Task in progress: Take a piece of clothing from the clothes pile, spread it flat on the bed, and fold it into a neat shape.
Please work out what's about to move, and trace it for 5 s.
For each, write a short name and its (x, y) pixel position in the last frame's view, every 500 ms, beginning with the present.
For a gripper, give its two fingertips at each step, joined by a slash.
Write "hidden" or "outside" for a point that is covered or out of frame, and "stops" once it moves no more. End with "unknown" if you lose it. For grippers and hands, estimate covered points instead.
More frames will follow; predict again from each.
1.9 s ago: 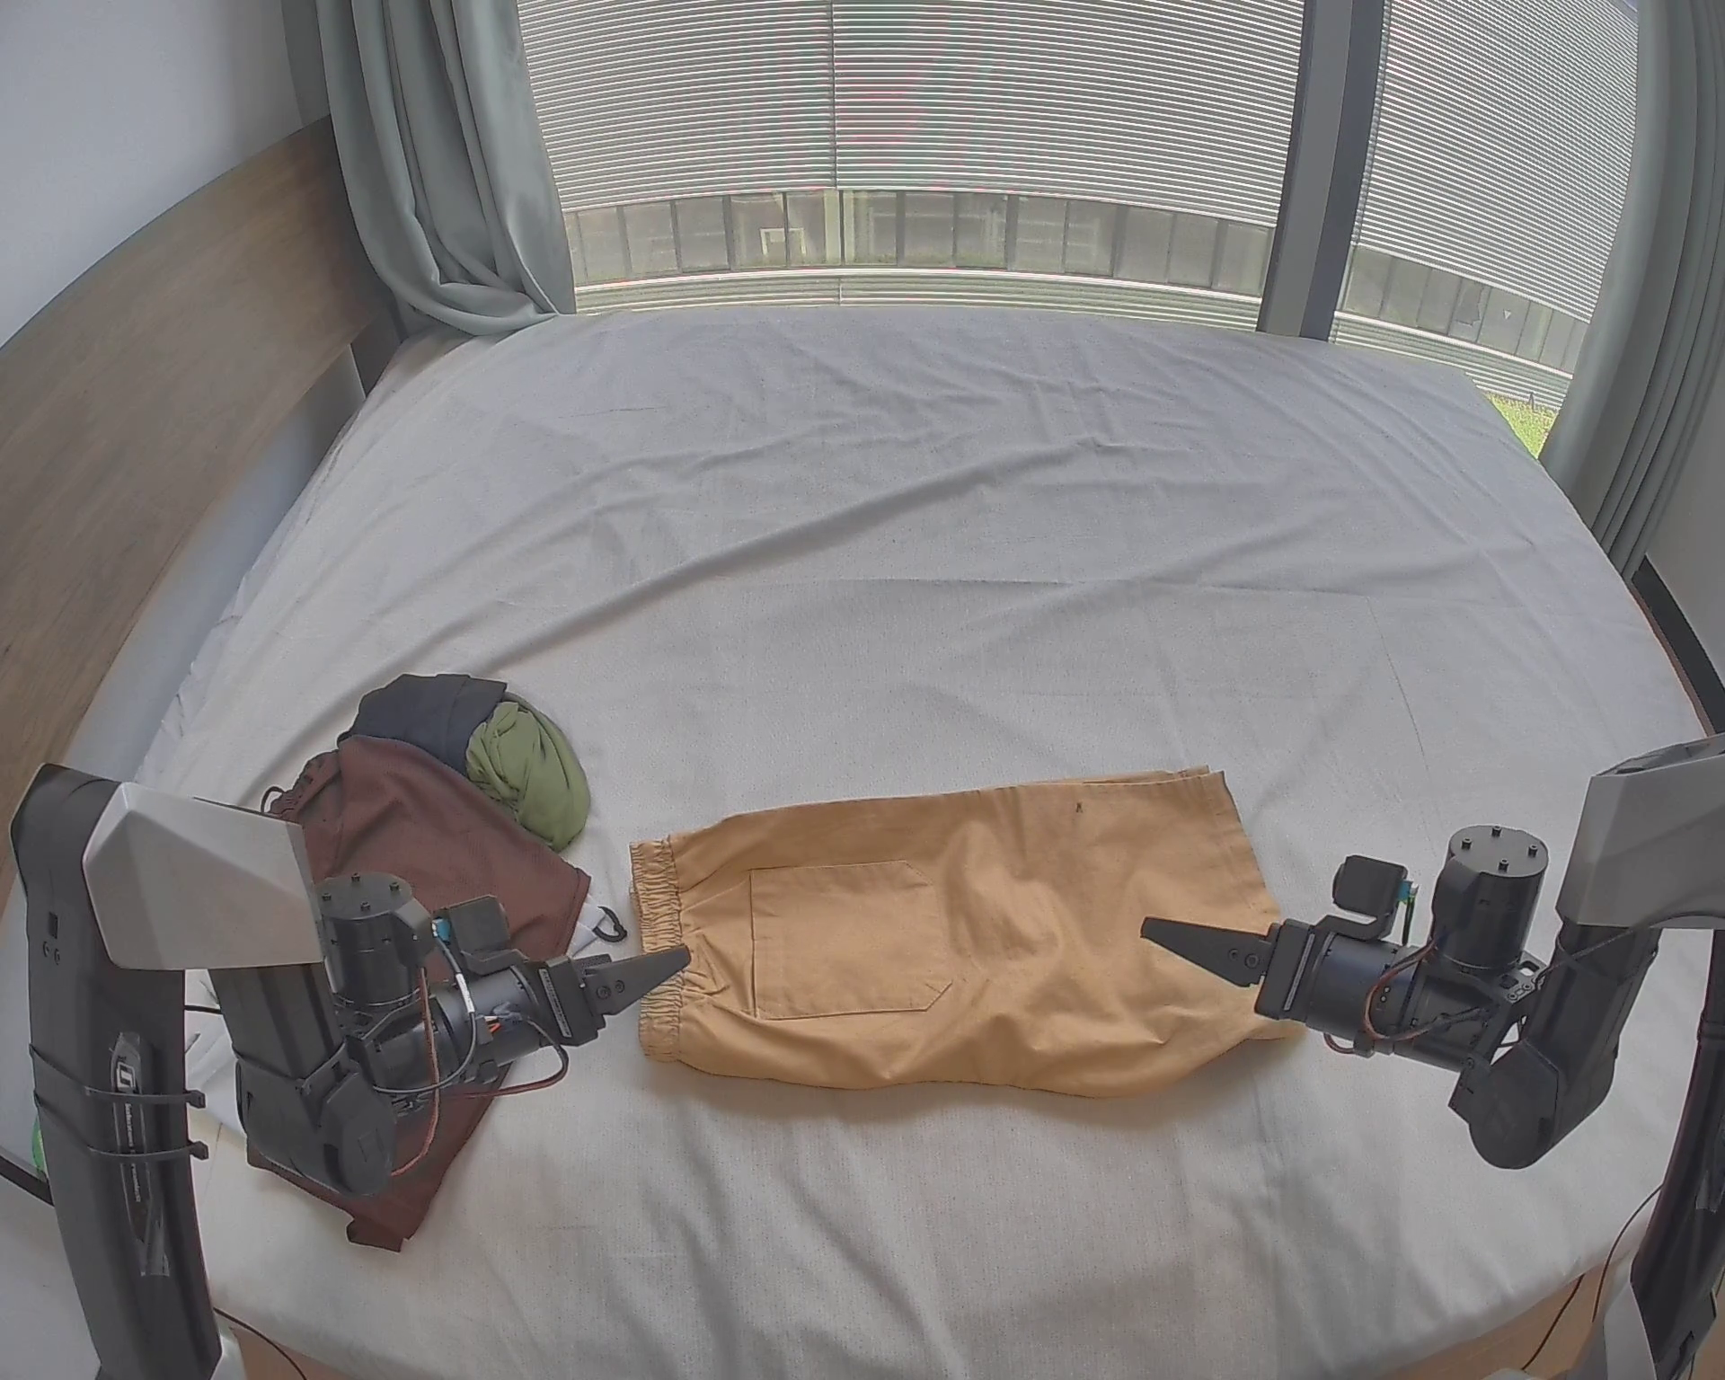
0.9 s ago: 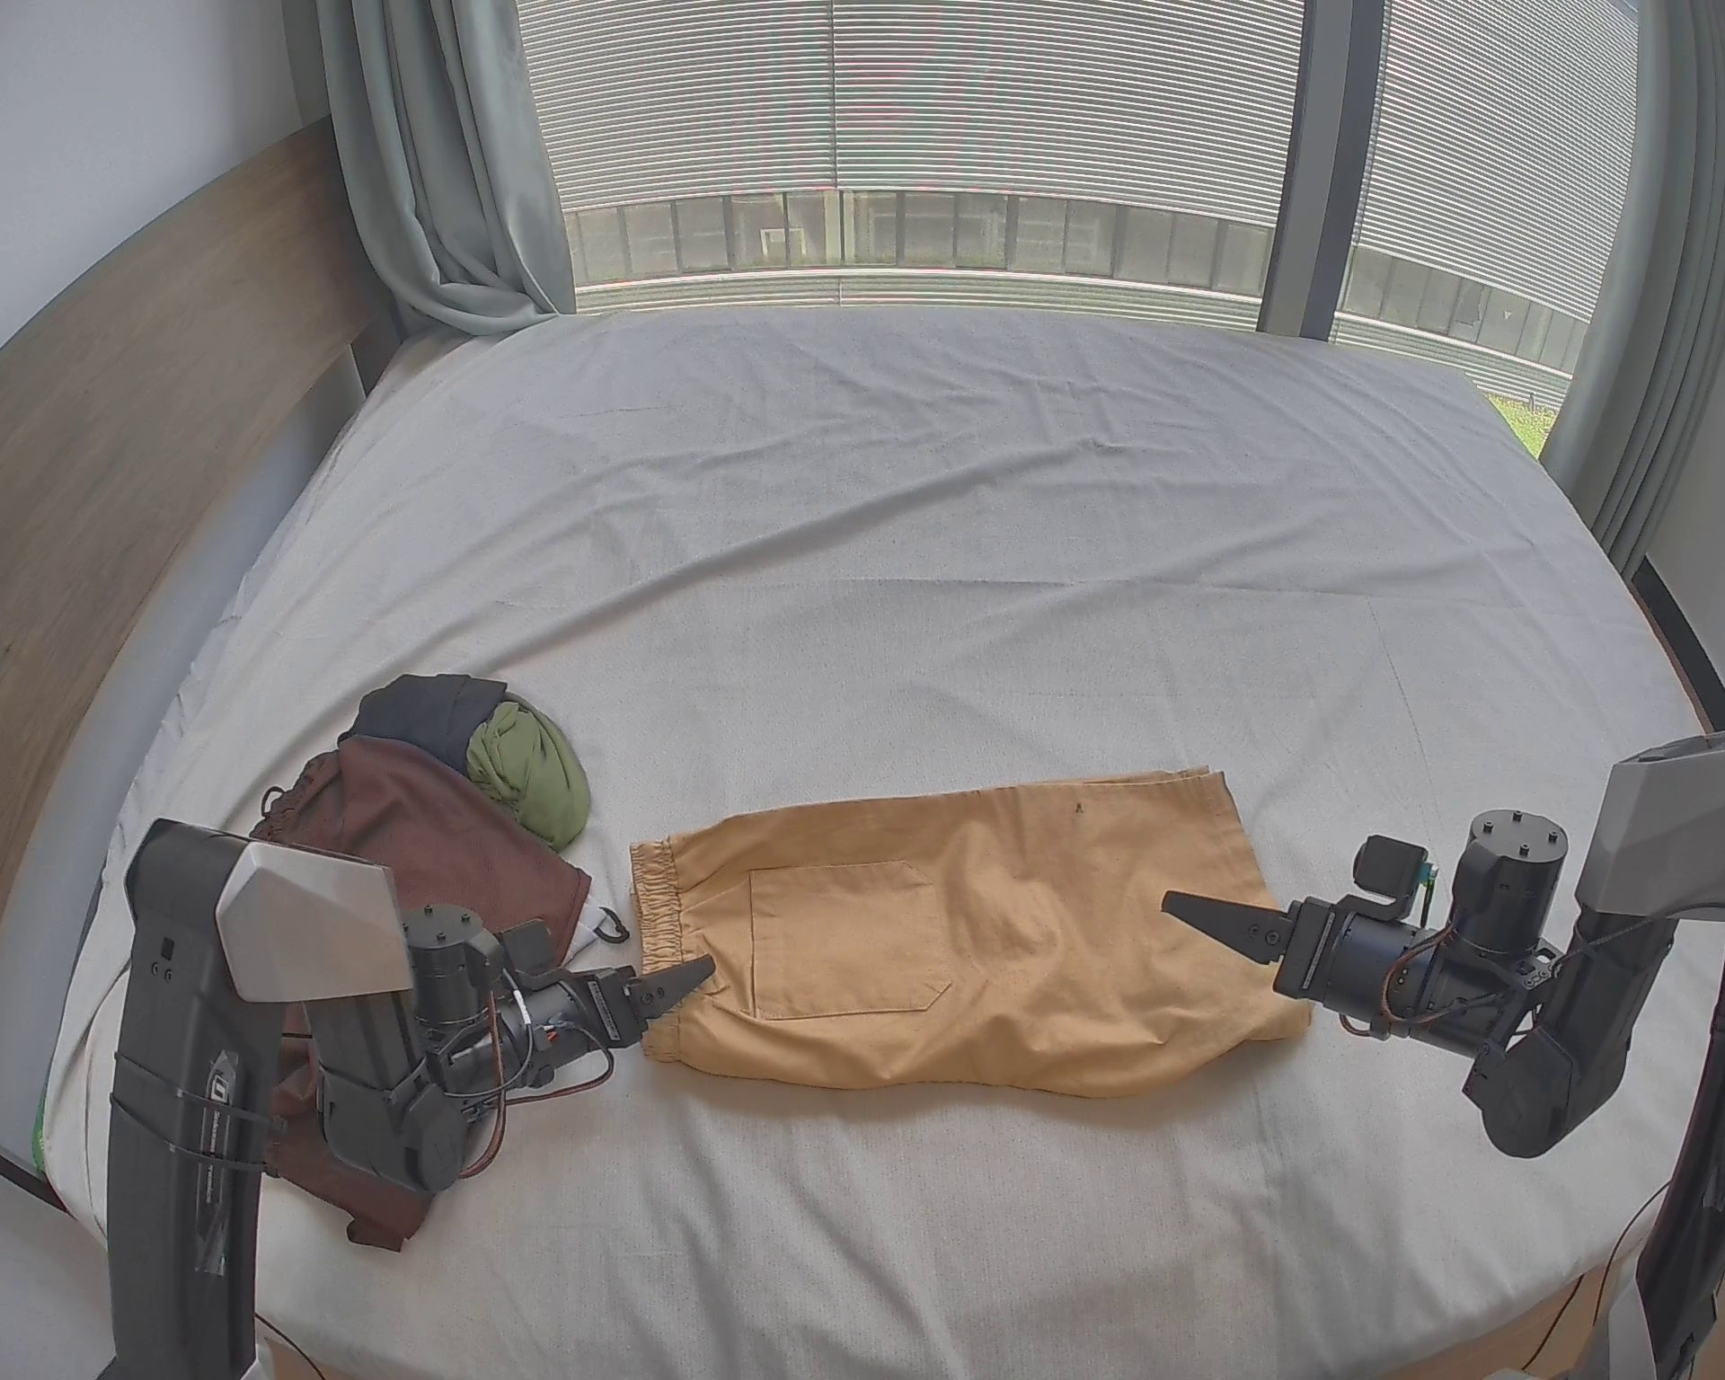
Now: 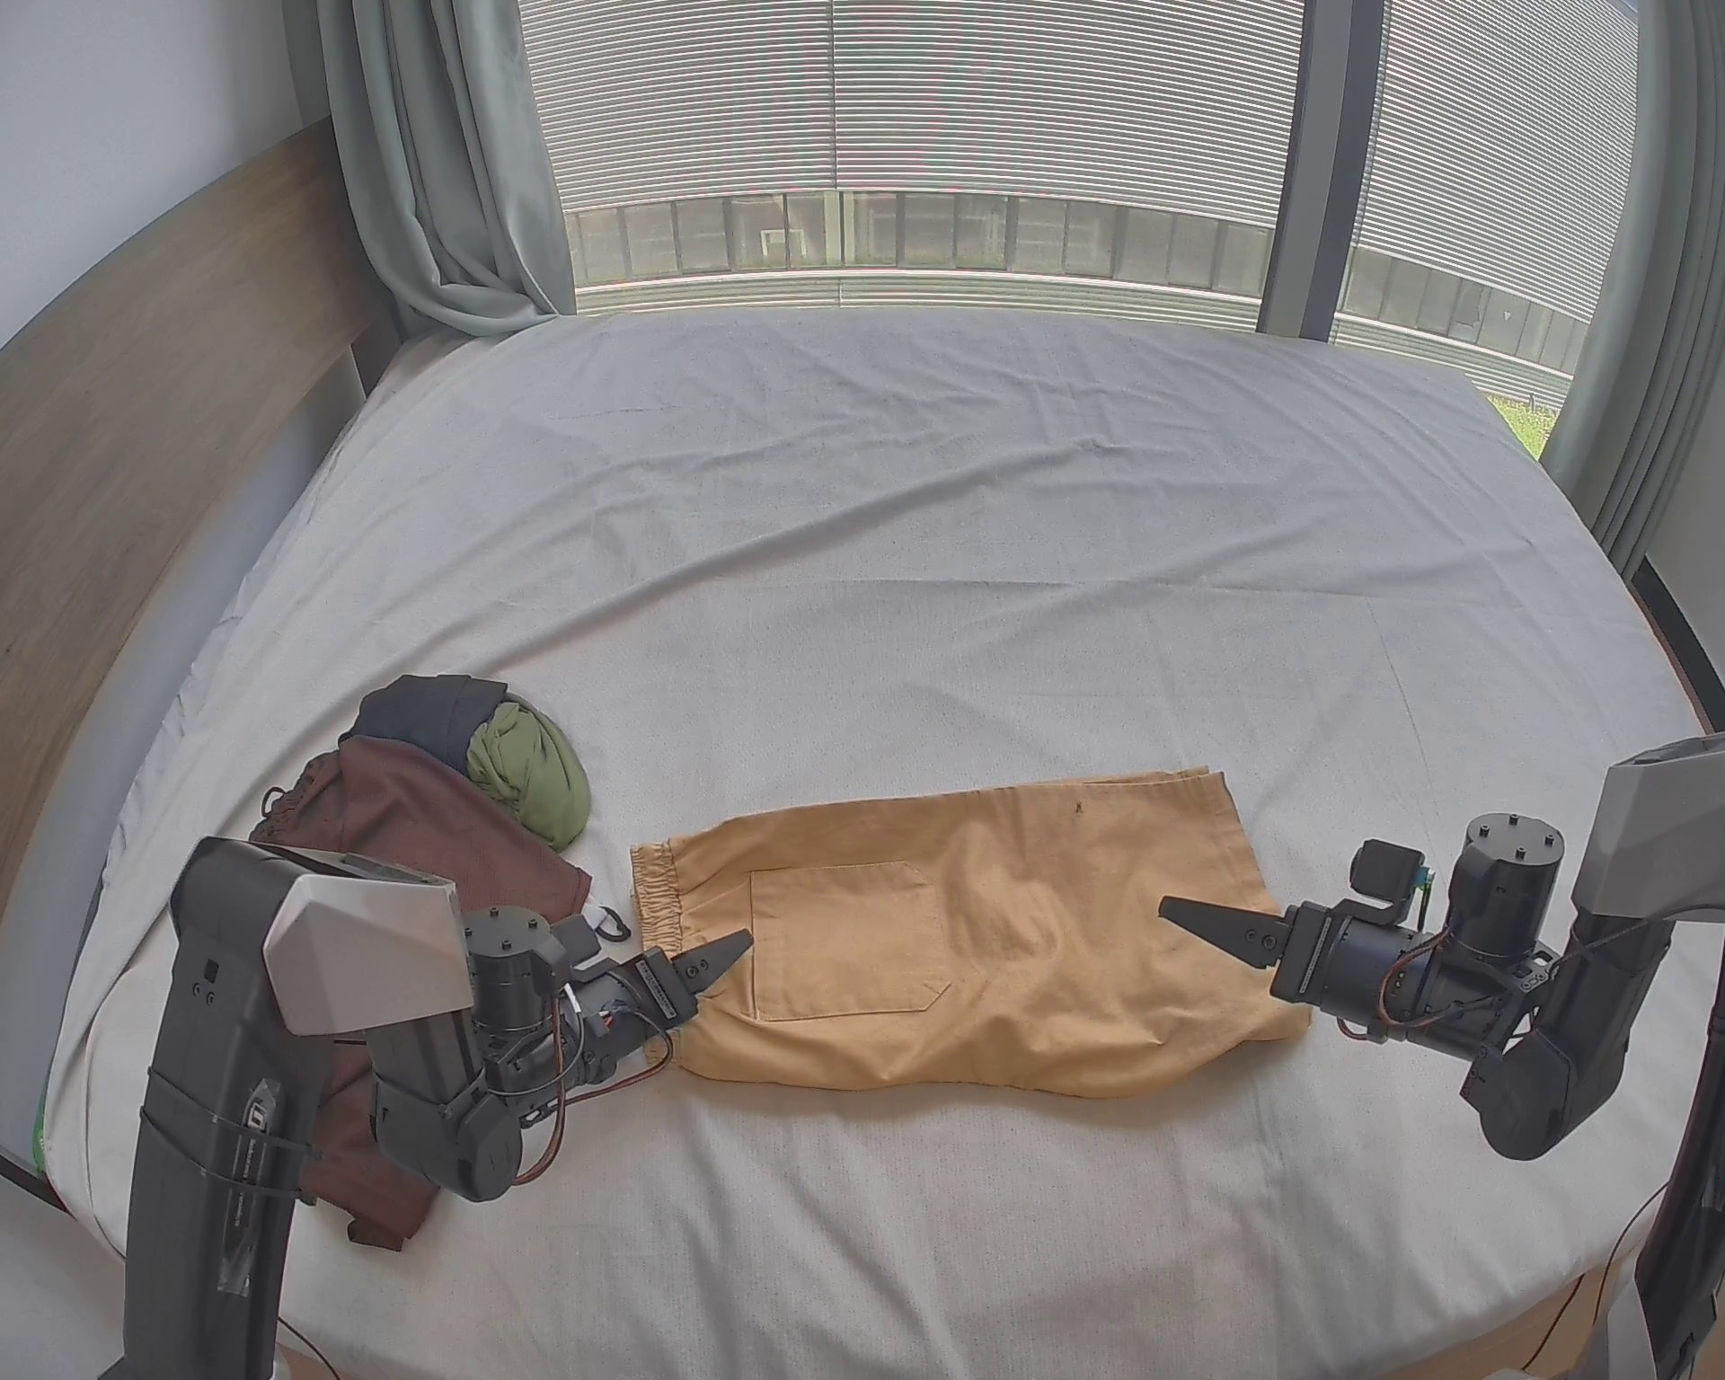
tan shorts: (970, 938) (970, 935) (965, 924) (957, 930) (927, 930) (898, 930) (909, 930) (933, 927) (986, 931) (1033, 934) (1055, 938)
robot's left gripper: (687, 970)/(744, 942) (706, 939)/(715, 933) (695, 904)/(703, 897) (685, 917)/(692, 910) (639, 909)/(646, 901) (610, 897)/(616, 889) (655, 871)/(662, 864) (732, 841)/(740, 834) (856, 832)/(865, 826) (965, 847)/(975, 842) (1042, 865)/(1052, 860)
robot's right gripper: (1168, 899)/(1223, 913) (1167, 920)/(1225, 932) (1147, 1009)/(1212, 1010) (1140, 1038)/(1206, 1039) (1137, 1037)/(1204, 1038) (1136, 1035)/(1202, 1036) (1129, 1029)/(1196, 1025) (1138, 1001)/(1204, 997) (1159, 954)/(1224, 955) (1171, 920)/(1234, 929) (1187, 879)/(1248, 896)

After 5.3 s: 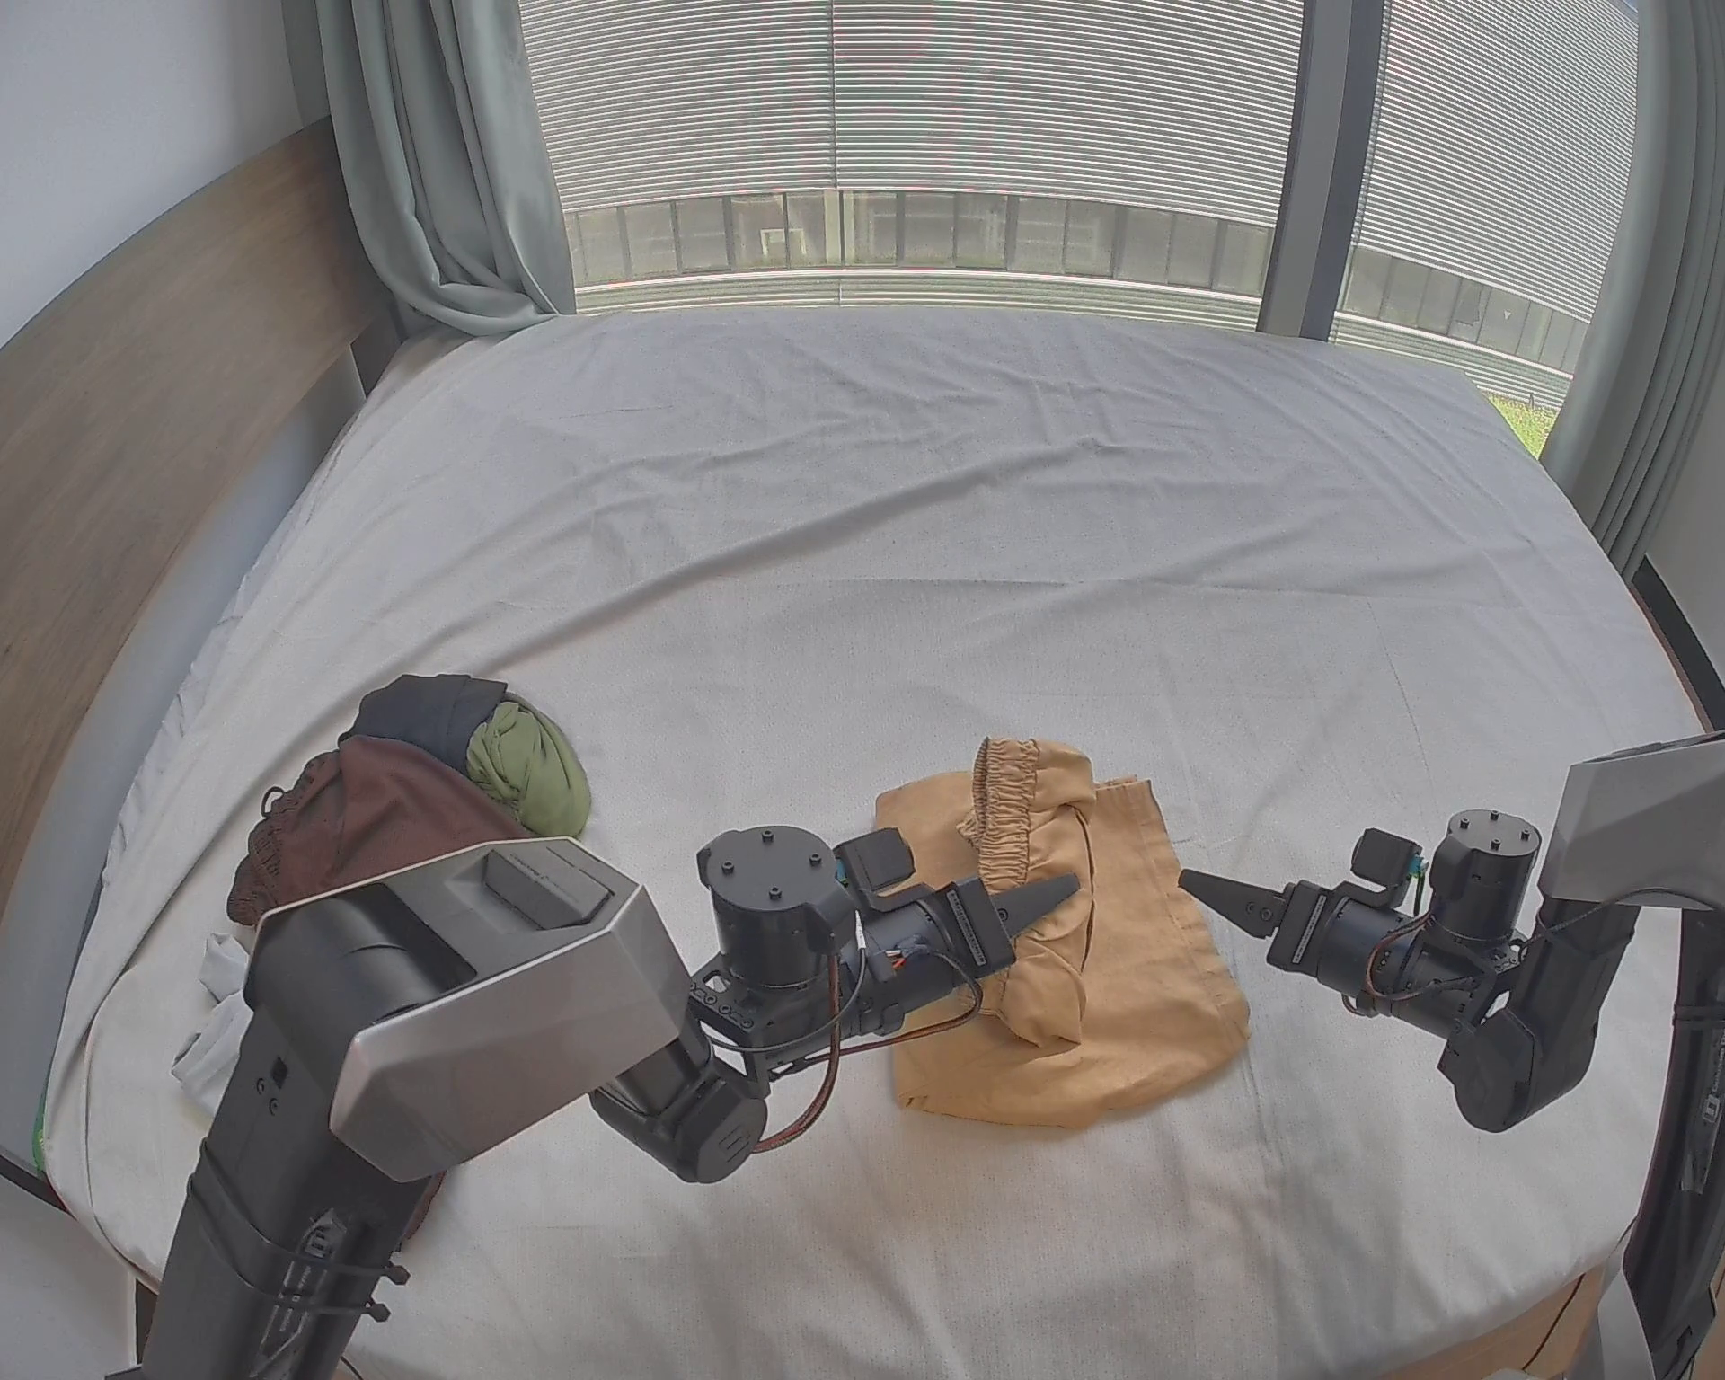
robot's left gripper: (1062, 885)/(1073, 880) (1011, 890)/(1087, 856) (918, 891)/(995, 865) (734, 863)/(804, 857) (580, 872)/(647, 901) (493, 848)/(567, 907) (493, 867)/(566, 930) (506, 885)/(578, 948) (513, 895)/(586, 959) stops
robot's right gripper: (1188, 871)/(1249, 888) (1191, 862)/(1251, 880) (1184, 870)/(1246, 887) (1164, 888)/(1229, 903) (1147, 898)/(1214, 909) (1138, 934)/(1207, 942) (1156, 987)/(1232, 980) (1173, 1002)/(1248, 999) (1143, 1028)/(1218, 1025) (1112, 1035)/(1188, 1031) (1146, 1025)/(1156, 1025)

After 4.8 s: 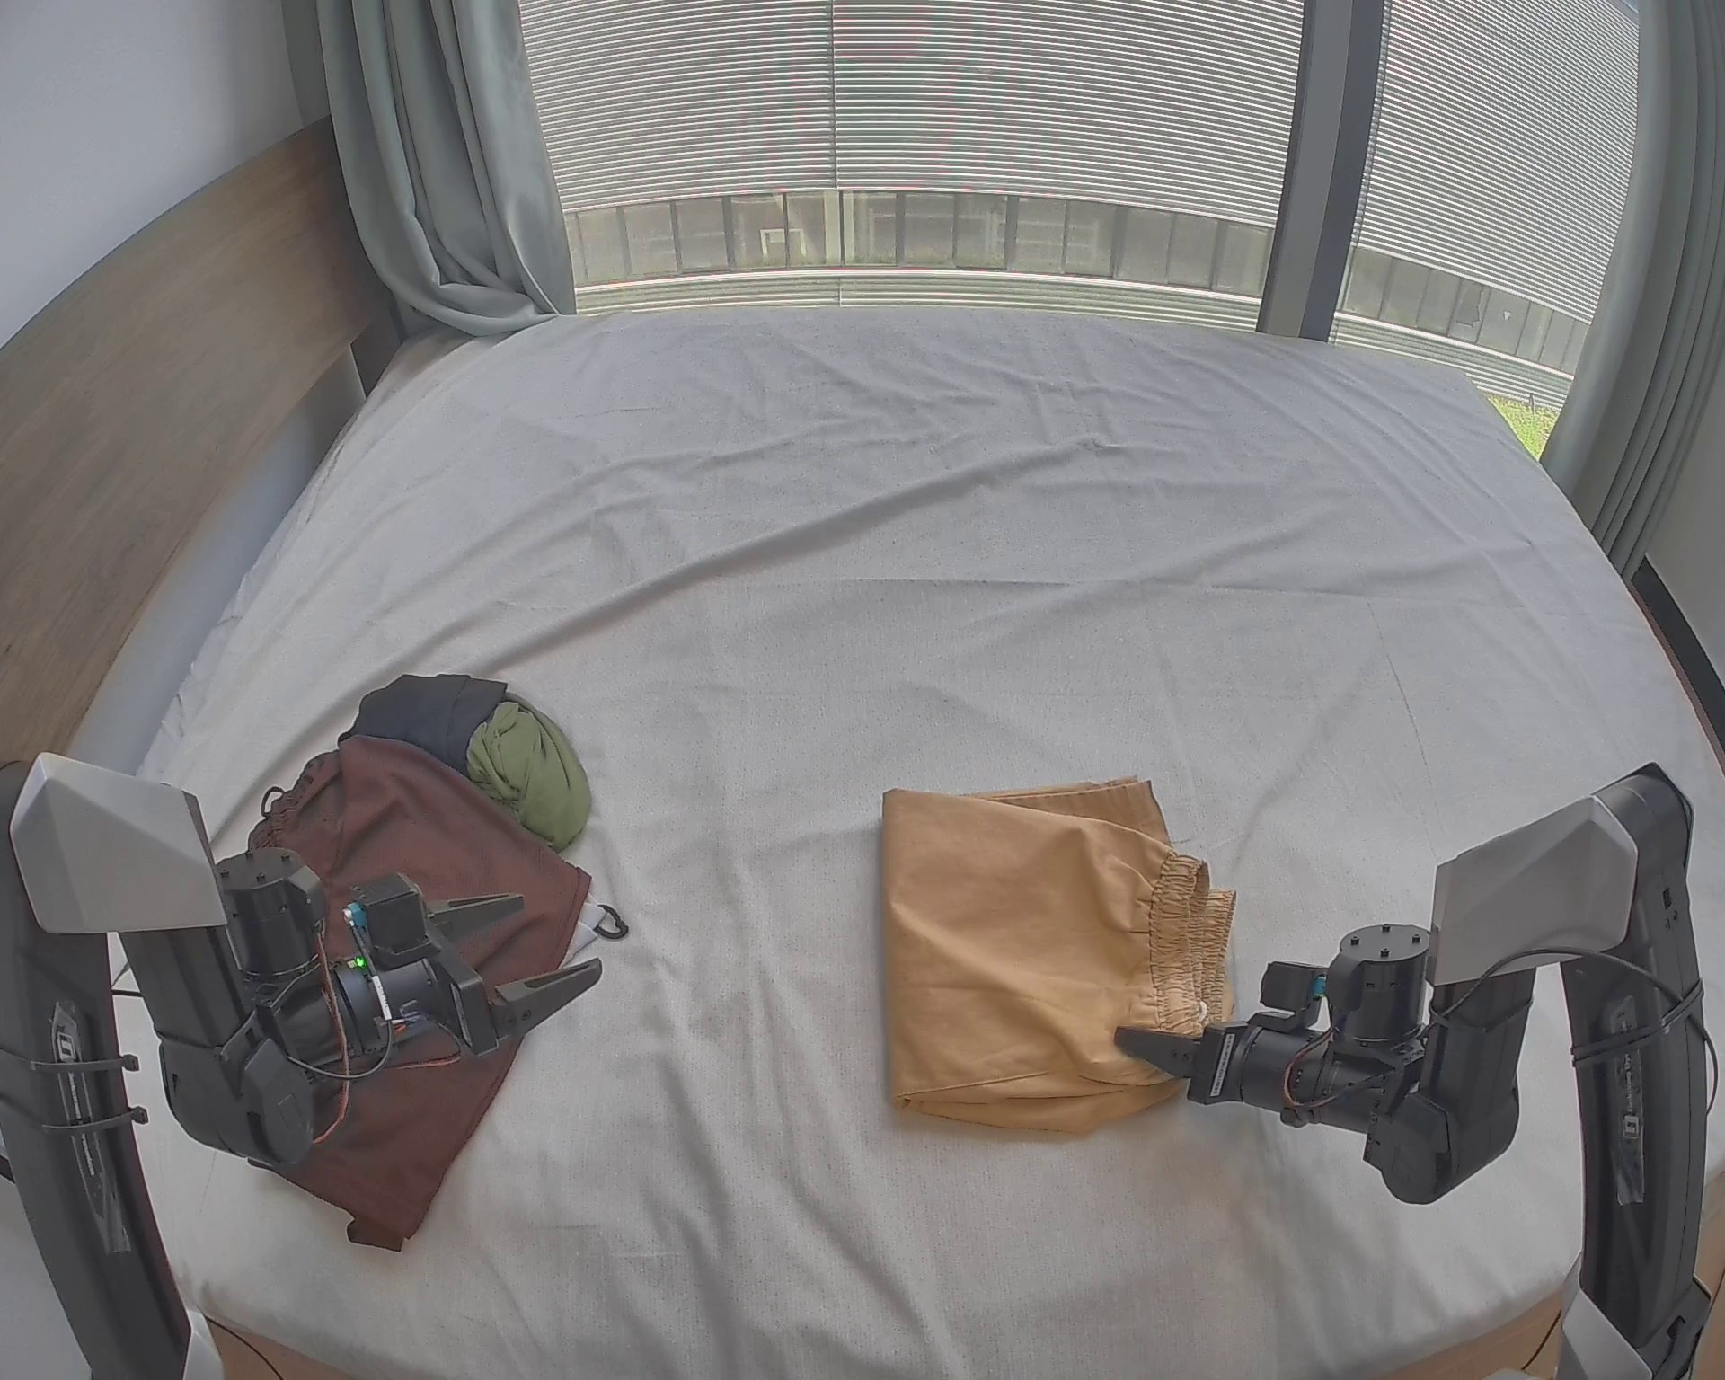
tan shorts: (1051, 954) (1045, 943) (1040, 927) (1037, 875) (1011, 810) (968, 750) (940, 708) (925, 677) (900, 637) (901, 757) (912, 802)
robot's left gripper: (520, 899)/(593, 963) (521, 900)/(593, 964) (522, 893)/(595, 959) (532, 894)/(605, 962) (537, 893)/(610, 963) (538, 894)/(611, 964) (539, 897)/(612, 966) (539, 902)/(612, 971) (540, 908)/(613, 977) (541, 913)/(614, 981) (552, 918)/(624, 987)
robot's right gripper: (1128, 1028)/(1174, 1025) (1139, 1015)/(1151, 1014) (1136, 936)/(1148, 935) (1121, 846)/(1133, 846) (1082, 738)/(1092, 741) (1026, 672)/(1037, 677) (997, 633)/(1008, 639) (979, 606)/(990, 613) (950, 554)/(961, 561) (963, 748)/(975, 753) (995, 830)/(1008, 834)

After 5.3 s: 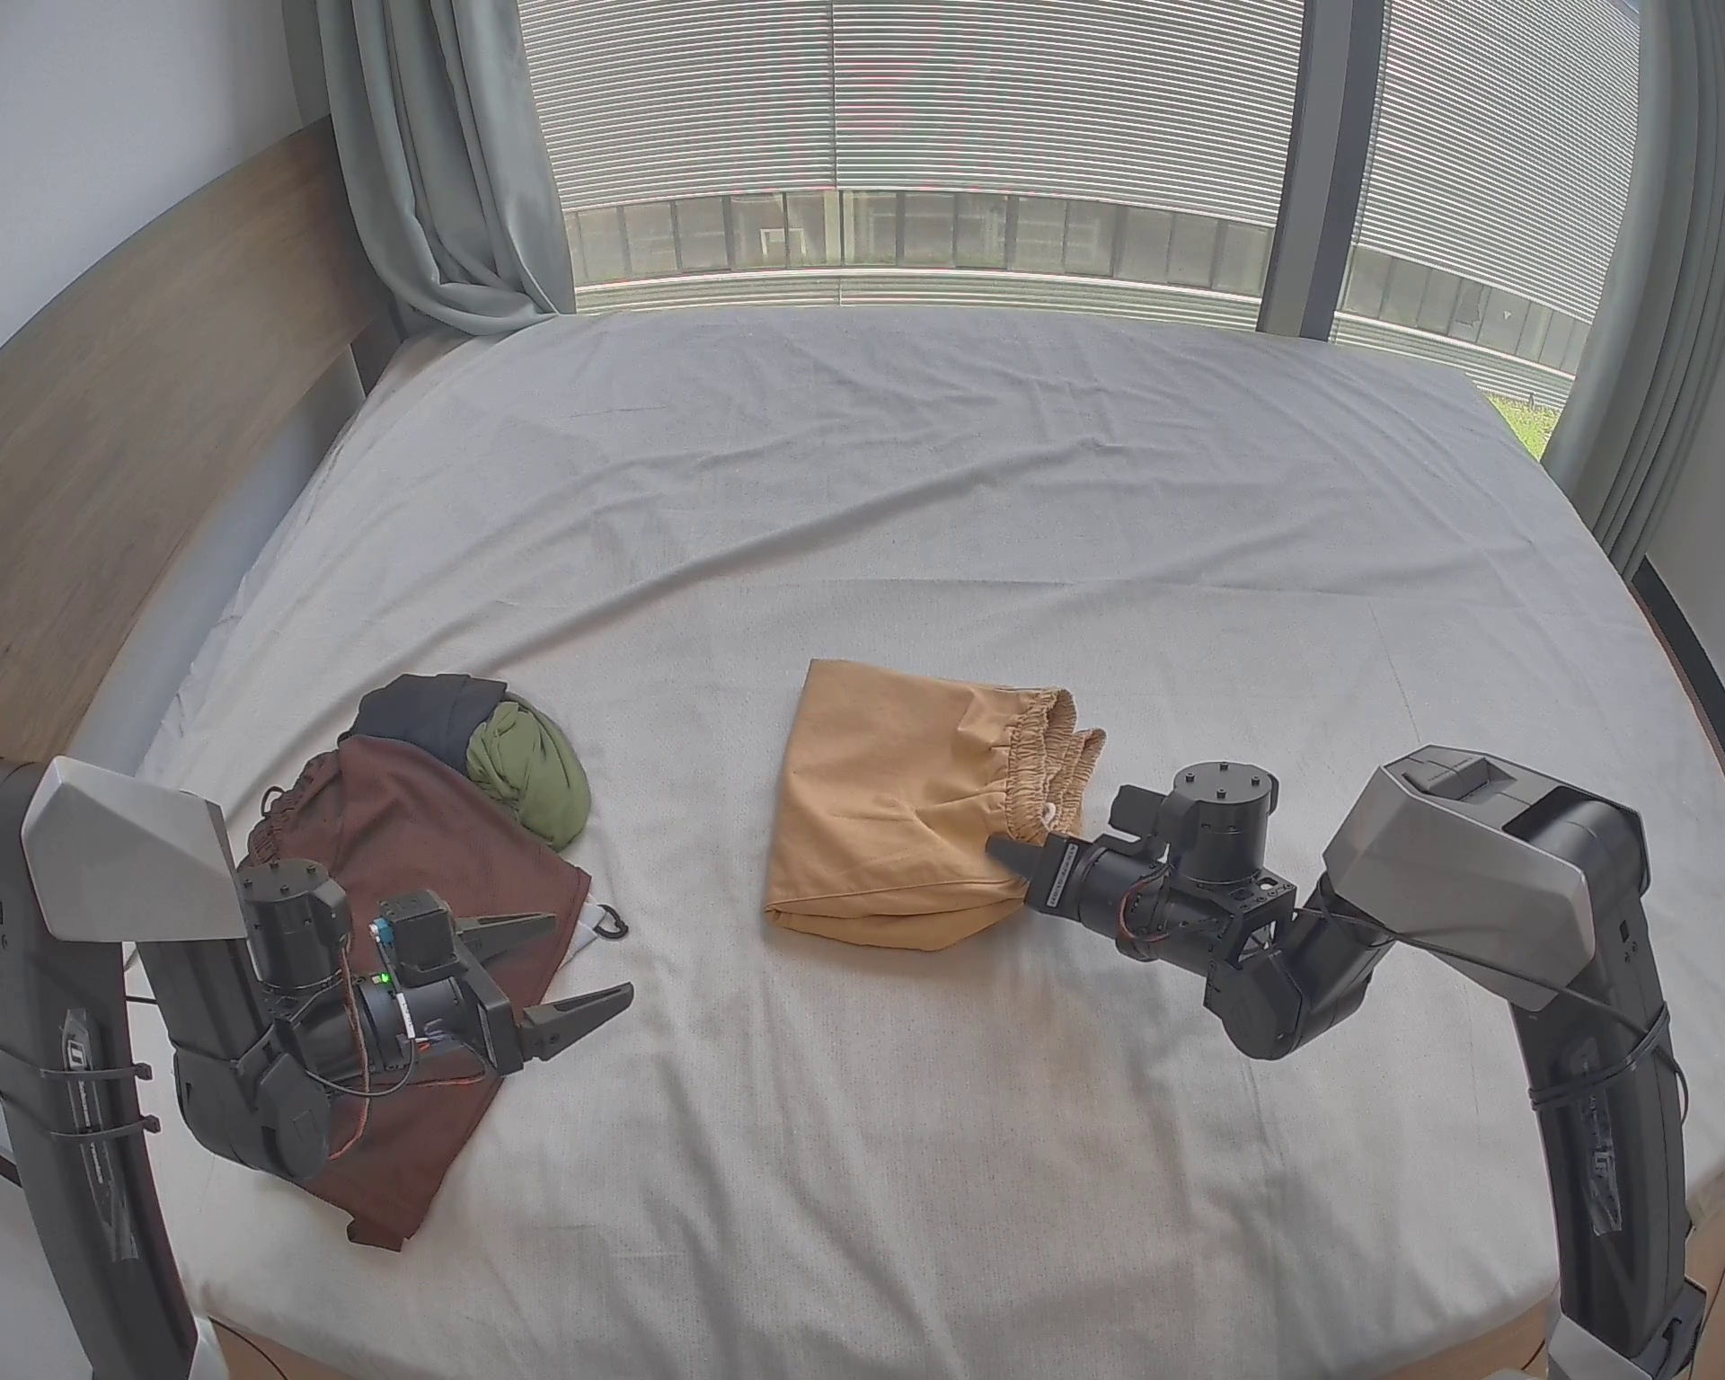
robot's left gripper: (553, 918)/(625, 988) (553, 916)/(626, 986) (553, 914)/(626, 985) (554, 913)/(626, 983) (555, 914)/(628, 985) (557, 916)/(629, 986) (558, 916)/(630, 985) (580, 911)/(653, 990) (568, 872)/(646, 976) (634, 922)/(710, 1082) (586, 966)/(659, 1176)
robot's right gripper: (996, 839)/(1008, 843) (976, 835)/(1029, 847) (967, 935)/(1053, 936) (852, 1016)/(944, 991) (895, 775)/(981, 781) (938, 837)/(1021, 846) (949, 852)/(1031, 860) (988, 768)/(1081, 780) (1128, 863)/(1235, 812) (1328, 880)/(1429, 815) (1526, 877)/(1614, 812)

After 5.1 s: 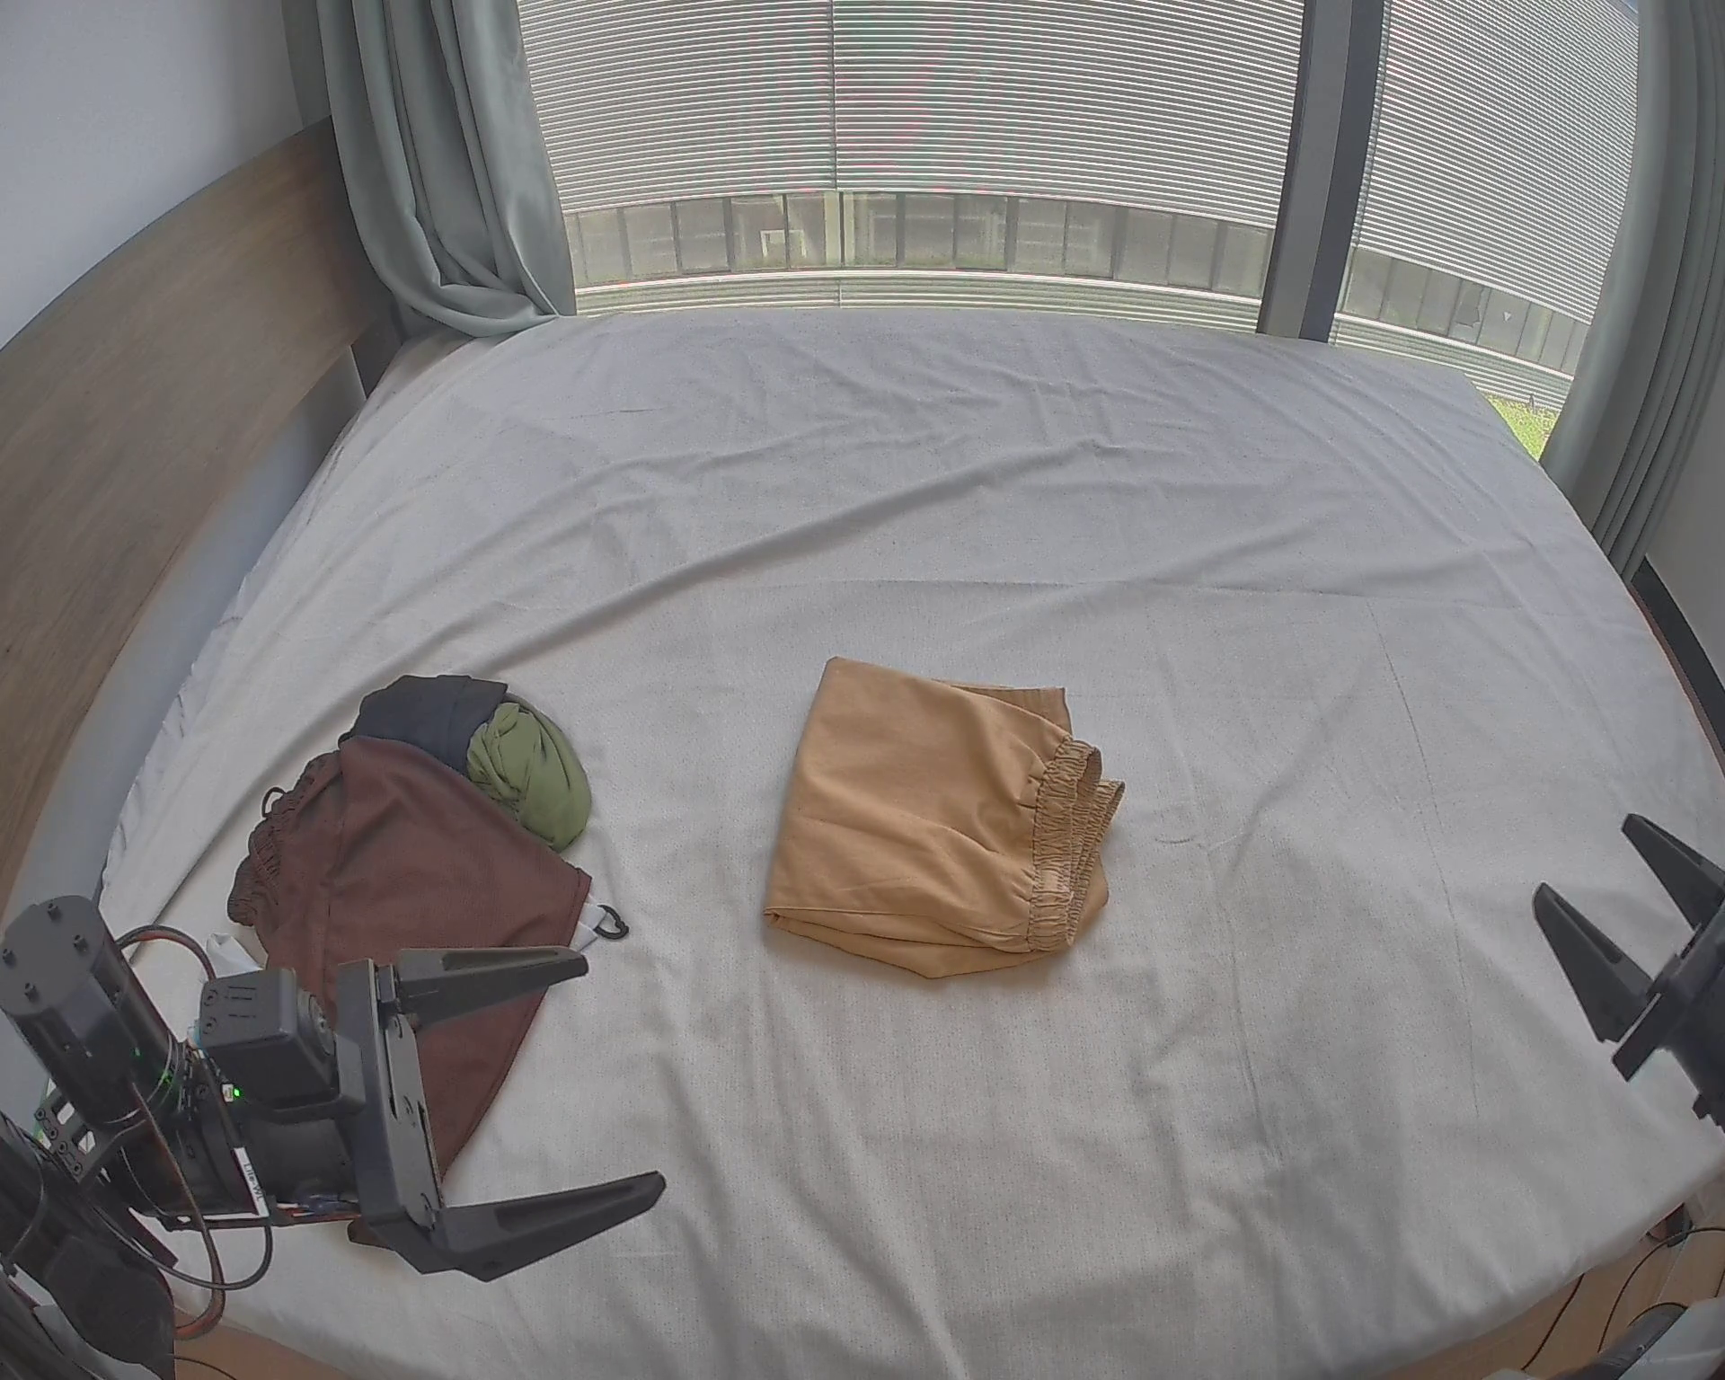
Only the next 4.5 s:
robot's left gripper: (572, 959)/(646, 1179) (469, 965)/(546, 1195) (322, 1135)/outside (121, 1125)/(231, 1296) (69, 1136)/(195, 1222) (74, 1151)/(199, 1226) (97, 1161)/(222, 1249) (73, 1153)/(196, 1223) stops
robot's right gripper: (1566, 894)/(1651, 826) (1644, 1085)/(1723, 986) (1639, 1148)/(1723, 1059) (1644, 1135)/outside (1644, 1134)/outside (1650, 1127)/outside (1637, 1140)/outside stops

